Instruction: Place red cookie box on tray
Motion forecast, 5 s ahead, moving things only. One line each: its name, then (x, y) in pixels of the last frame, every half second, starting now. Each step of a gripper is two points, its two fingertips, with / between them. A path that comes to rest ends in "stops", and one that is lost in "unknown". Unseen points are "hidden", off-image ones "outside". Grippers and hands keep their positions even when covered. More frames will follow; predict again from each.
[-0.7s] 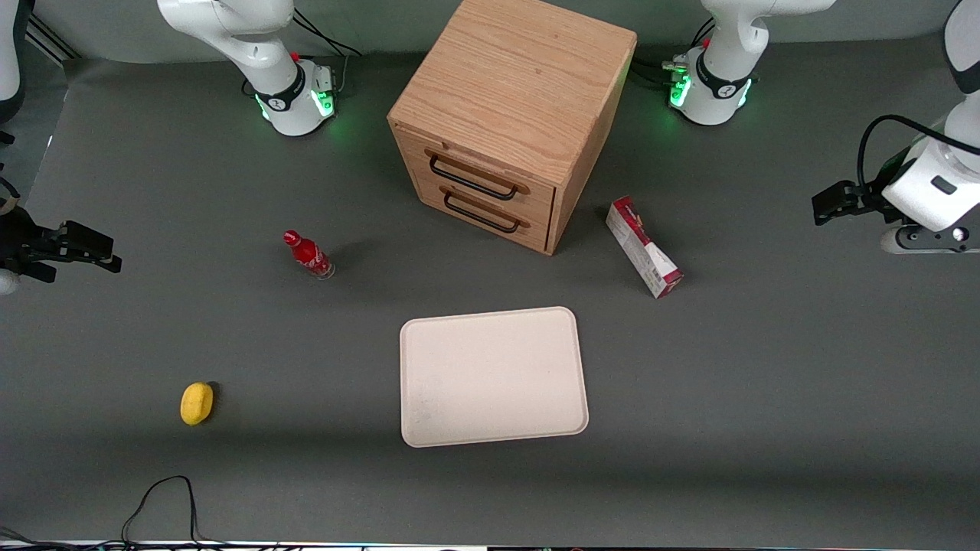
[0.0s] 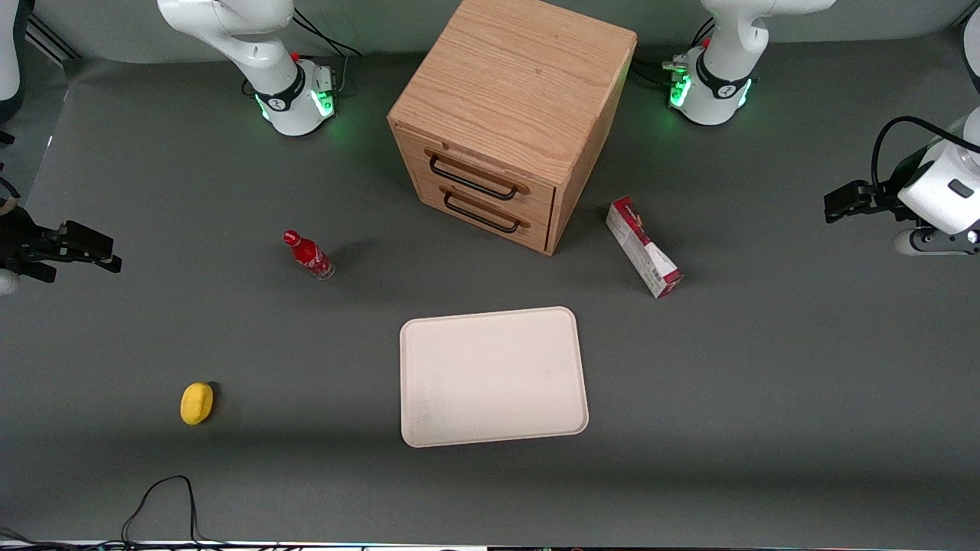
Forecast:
red cookie box: (643, 248) (643, 248) (643, 248) (643, 248) (643, 248) (643, 248) (643, 248) (646, 245) (650, 238) (655, 231) (694, 194)
gripper: (838, 215)/(905, 213) (828, 206)/(894, 205) (747, 180)/(811, 175) (659, 154)/(720, 139) (681, 193)/(735, 174) (655, 232)/(698, 216) (640, 246)/(678, 233) (638, 252)/(673, 239) (649, 250)/(656, 248) (663, 234)/(665, 234) (731, 155)/(733, 155)

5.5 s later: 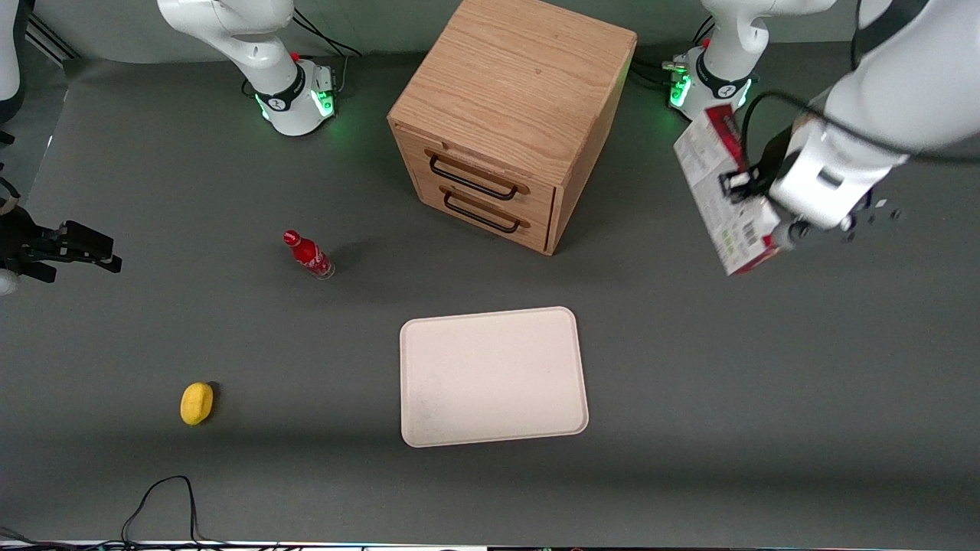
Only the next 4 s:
red cookie box: (727, 190) (657, 262) (587, 335) (559, 360) stops
gripper: (732, 202)/(734, 201) (589, 324)/(591, 324) (565, 364)/(566, 364) (559, 363)/(561, 363) (551, 362)/(571, 361) (538, 361)/(583, 359) (561, 301)/(614, 298) (702, 221)/(763, 219) (820, 196)/(884, 190)

